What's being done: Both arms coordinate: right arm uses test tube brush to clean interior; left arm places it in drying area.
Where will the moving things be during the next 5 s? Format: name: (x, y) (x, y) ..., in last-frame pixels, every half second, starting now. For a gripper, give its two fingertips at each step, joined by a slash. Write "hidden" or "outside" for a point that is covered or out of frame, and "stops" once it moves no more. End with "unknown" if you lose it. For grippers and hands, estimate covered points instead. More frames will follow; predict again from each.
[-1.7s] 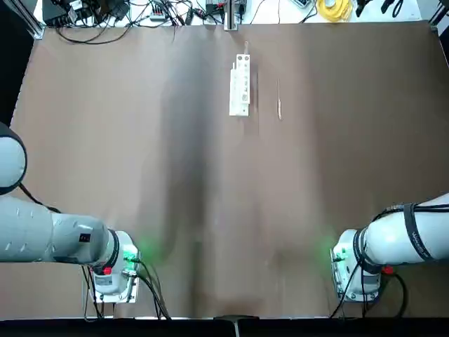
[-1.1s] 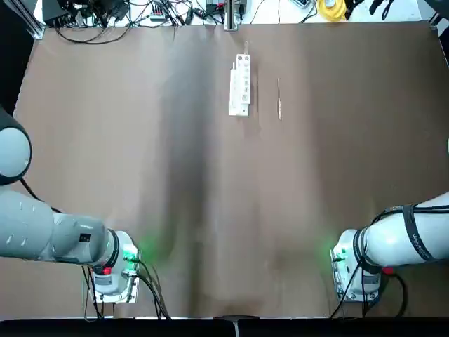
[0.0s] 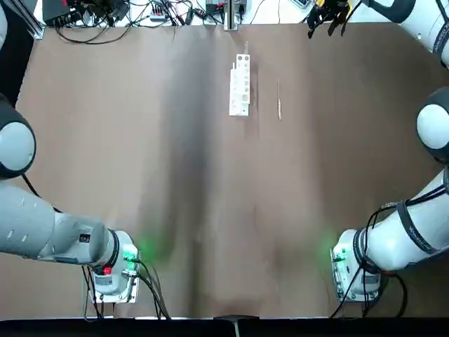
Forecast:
thin test tube brush: (279, 100) (279, 100) (279, 100) (279, 100) (279, 100) (279, 100) (279, 100) (278, 100) (280, 99) (283, 92) (286, 80)
right gripper: (309, 38)/(330, 36) (311, 33)/(331, 31) (291, 49)/(311, 47) (276, 66)/(293, 64) (272, 77)/(286, 75) (273, 86)/(285, 85) (273, 91)/(283, 91) (275, 91)/(279, 91) (276, 90)/(279, 90) (277, 82)/(279, 82) (277, 71)/(279, 71)

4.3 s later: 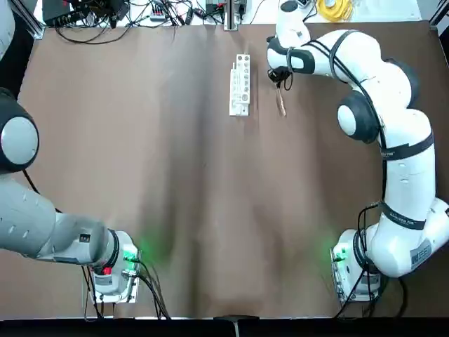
thin test tube brush: (281, 98) (285, 86) (288, 73) (288, 60) (274, 46) (261, 32) (251, 21) (246, 25) (245, 29) stops
right gripper: (277, 88)/(279, 88) (277, 76)/(279, 76) (277, 65)/(279, 65) (274, 52)/(277, 52) (263, 34)/(265, 35) (253, 19)/(255, 21) (248, 7)/(250, 9) (245, 10)/(246, 13) (244, 14)/(244, 17) stops

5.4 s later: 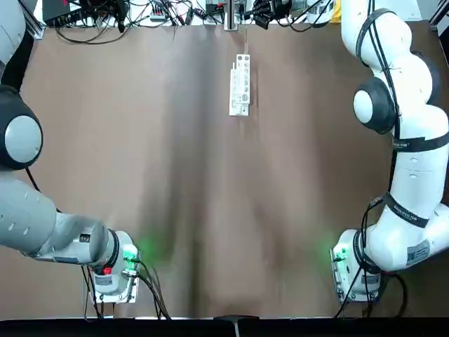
thin test tube brush: (246, 30) (246, 30) (246, 29) (246, 30) (246, 32) (246, 35) (246, 39) (246, 45) (246, 50) (246, 50) (246, 46)
left gripper: (122, 32)/(127, 15) (122, 31)/(127, 15) (122, 31)/(128, 15) (122, 31)/(128, 15) (122, 31)/(128, 15) (123, 32)/(128, 15) (123, 33)/(129, 16) (124, 33)/(129, 16) (125, 33)/(130, 16) (126, 35)/(131, 19) (127, 38)/(132, 22)
right gripper: (244, 15)/(245, 18) (244, 14)/(245, 17) (245, 13)/(246, 16) (245, 14)/(246, 18) (245, 15)/(246, 19) (245, 18)/(246, 21) (245, 22)/(246, 26) (245, 29)/(246, 32) (245, 34)/(246, 37) (245, 33)/(246, 37) (246, 29)/(247, 33)

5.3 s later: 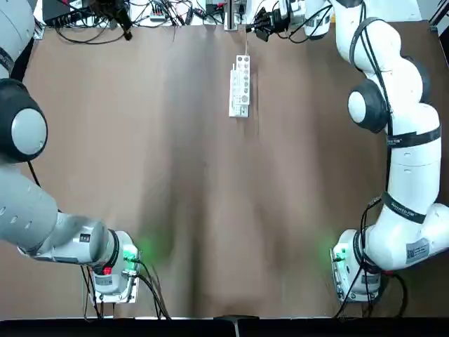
thin test tube brush: (246, 44) (248, 33) (251, 22) (264, 23) (281, 39) (293, 55) (294, 68) (280, 81) (283, 90) (286, 93) (286, 93)
left gripper: (128, 39)/(133, 25) (152, 42)/(153, 27) (178, 46)/(178, 29) (216, 52)/(216, 29) (232, 48)/(227, 29) (240, 57)/(236, 39) (244, 64)/(242, 47) (249, 67)/(246, 51) (248, 66)/(245, 51) (248, 61)/(245, 47) (249, 62)/(246, 47)
right gripper: (246, 27)/(247, 31) (248, 17)/(249, 20) (251, 6)/(252, 9) (261, 6)/(263, 10) (278, 24)/(280, 27) (286, 37)/(288, 39) (287, 51)/(289, 53) (277, 67)/(280, 68) (280, 78)/(282, 79) (283, 82)/(286, 82) (285, 75)/(291, 78)

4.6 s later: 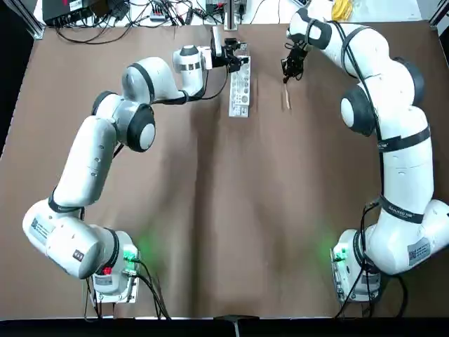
left gripper: (248, 60)/(246, 46) (249, 62)/(246, 48) (250, 64)/(247, 50) (250, 64)/(248, 52) (250, 63)/(248, 51) (251, 62)/(249, 50) (253, 62)/(250, 49) (252, 62)/(250, 51) (252, 63)/(250, 54) stops
right gripper: (284, 82)/(286, 83) (285, 74)/(293, 77) (285, 65)/(299, 71) (302, 38)/(319, 45) (324, 19)/(345, 23) outside outside outside (363, 15)/(391, 10) (365, 16)/(393, 11) (367, 17)/(395, 13)

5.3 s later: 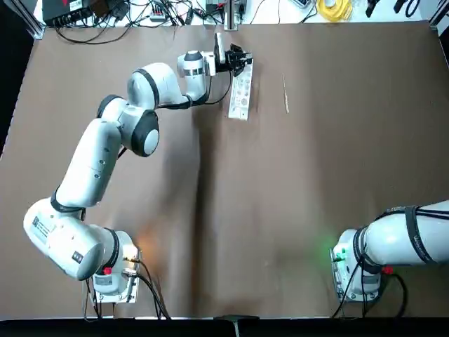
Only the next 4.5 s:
clear glass test tube: (248, 65) (248, 64) (248, 61) (248, 54) (246, 44) (244, 33) (241, 22) (235, 26) (231, 35) (231, 43)
left gripper: (252, 61)/(250, 55) (251, 58)/(250, 53) (252, 53)/(251, 48) (252, 45)/(251, 40) (250, 34)/(249, 29) (247, 23)/(246, 18) (244, 11)/(243, 7) (237, 12)/(236, 9) (232, 19)/(231, 16) (230, 27)/(230, 24)

